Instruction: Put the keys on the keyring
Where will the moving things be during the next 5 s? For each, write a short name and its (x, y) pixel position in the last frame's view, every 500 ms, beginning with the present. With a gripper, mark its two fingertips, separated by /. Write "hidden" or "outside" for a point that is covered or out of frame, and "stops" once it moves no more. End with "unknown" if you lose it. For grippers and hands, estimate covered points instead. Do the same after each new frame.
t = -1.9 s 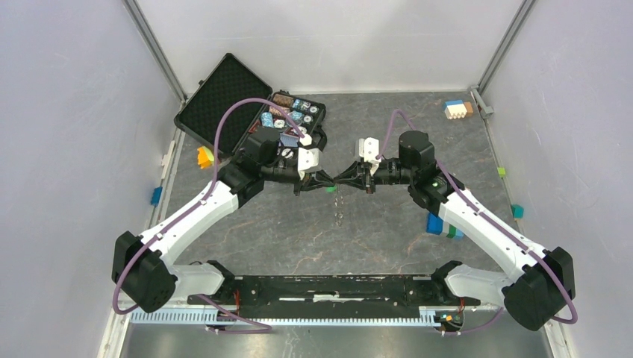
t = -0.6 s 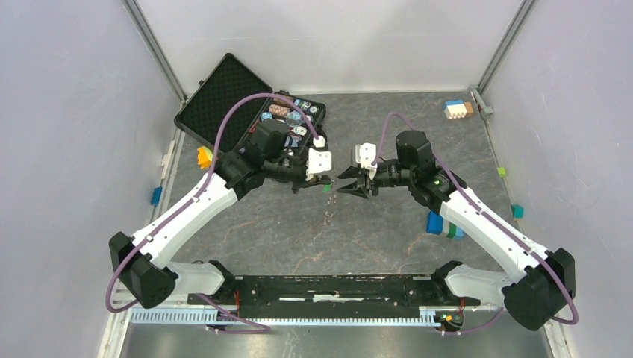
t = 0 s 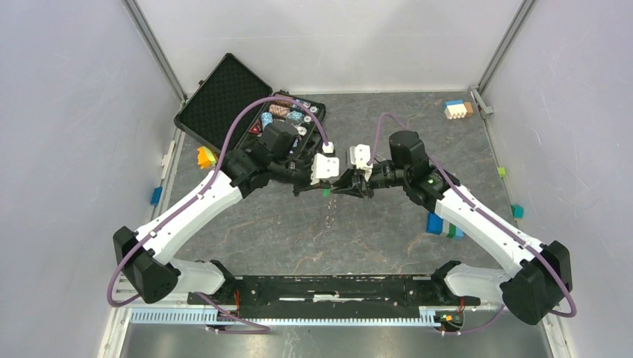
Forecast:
large metal keyring: (330, 207) (332, 207) (335, 204) (337, 202) (334, 202) (344, 201) (340, 203) (336, 204) stops
robot's left gripper: (330, 186)/(330, 186) (330, 186)/(330, 188) (322, 171)/(323, 187) (328, 184)/(329, 193) (335, 187)/(335, 187) (340, 189)/(340, 189) (340, 189)/(340, 193) (334, 174)/(334, 184) (334, 181)/(334, 183) stops

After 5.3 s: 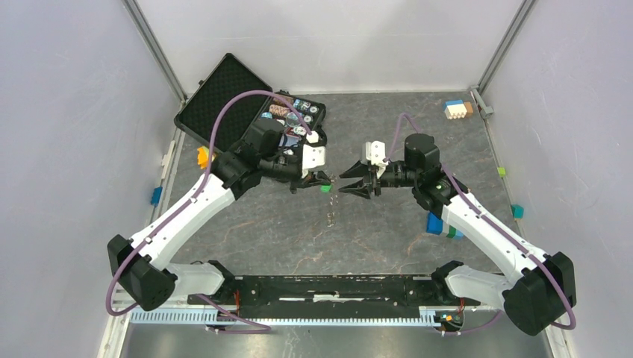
large metal keyring: (332, 204) (331, 206) (329, 208) (329, 208) (329, 208) (329, 207) (332, 205) (332, 203) (334, 203) (343, 201) (348, 200)
robot's left gripper: (331, 182)/(331, 182) (328, 186)/(328, 186) (330, 188)/(330, 188) (330, 189)/(330, 189) (330, 188)/(330, 188) (330, 187)/(330, 187) (324, 178)/(325, 190) (332, 182)/(332, 187) (335, 191)/(335, 191) (340, 193)/(340, 193) (342, 192)/(342, 192)
robot's right gripper: (339, 189)/(339, 176) (335, 189)/(335, 178) (331, 188)/(331, 186) (331, 188)/(331, 185) (331, 188)/(331, 186) (331, 186)/(331, 186) (334, 182)/(334, 182) stops

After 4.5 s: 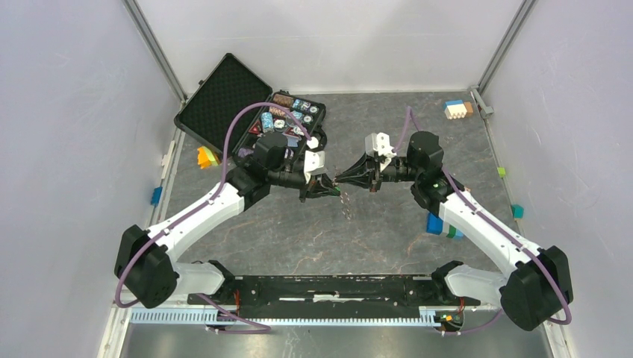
large metal keyring: (343, 201) (348, 200) (333, 208) (338, 208) (339, 203) (337, 208) (337, 209) (333, 209) (337, 208) stops
robot's left gripper: (340, 193)/(340, 193) (343, 191)/(343, 192) (333, 178)/(333, 196) (336, 180)/(336, 190) (337, 186)/(337, 186) (336, 185)/(336, 185) (335, 186)/(335, 186) (334, 189)/(334, 189) (334, 188)/(334, 188) (334, 189)/(334, 190) (329, 180)/(329, 199)

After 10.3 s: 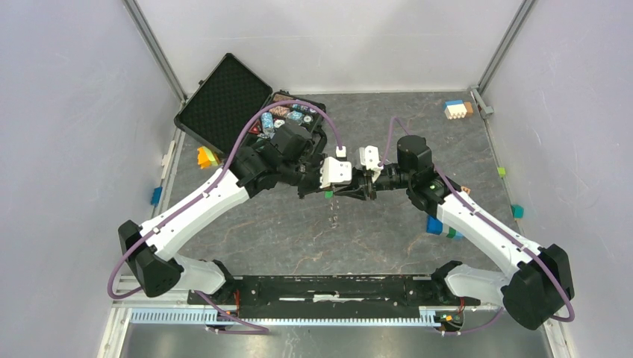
large metal keyring: (334, 209) (334, 209) (334, 209) (333, 209) (334, 209) (339, 206) (338, 205) (345, 204) (352, 204) (349, 207) (346, 210)
robot's left gripper: (332, 189)/(332, 189) (332, 190)/(332, 190) (332, 190)/(332, 190) (332, 191)/(332, 191) (332, 190)/(332, 191) (328, 182)/(328, 201) (336, 188)/(336, 190) (340, 195)/(340, 195) (345, 196)/(345, 196) (342, 184)/(343, 202) (338, 183)/(338, 195)
robot's right gripper: (334, 192)/(334, 186) (334, 189)/(334, 188) (333, 189)/(333, 187) (333, 189)/(333, 187) (334, 187)/(334, 187) (336, 182)/(336, 182) (337, 179)/(337, 179) (337, 181)/(337, 181) (339, 183)/(339, 183) stops

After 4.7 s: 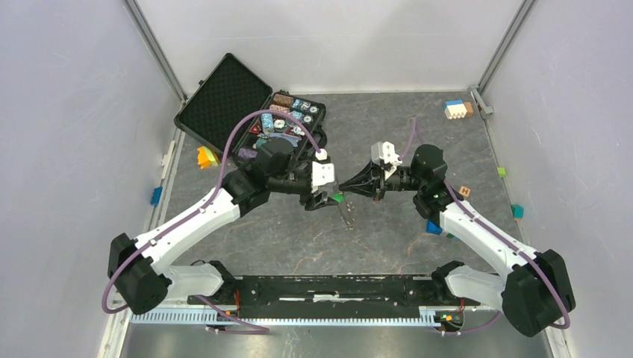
robot's left gripper: (338, 182)/(339, 202) (339, 188)/(339, 193) (340, 192)/(340, 192) (341, 192)/(341, 192) (340, 192)/(340, 192) (339, 185)/(339, 185) (335, 188)/(335, 188) (337, 192)/(337, 192) (338, 193)/(338, 193) (338, 193)/(338, 193) (339, 178)/(339, 201)

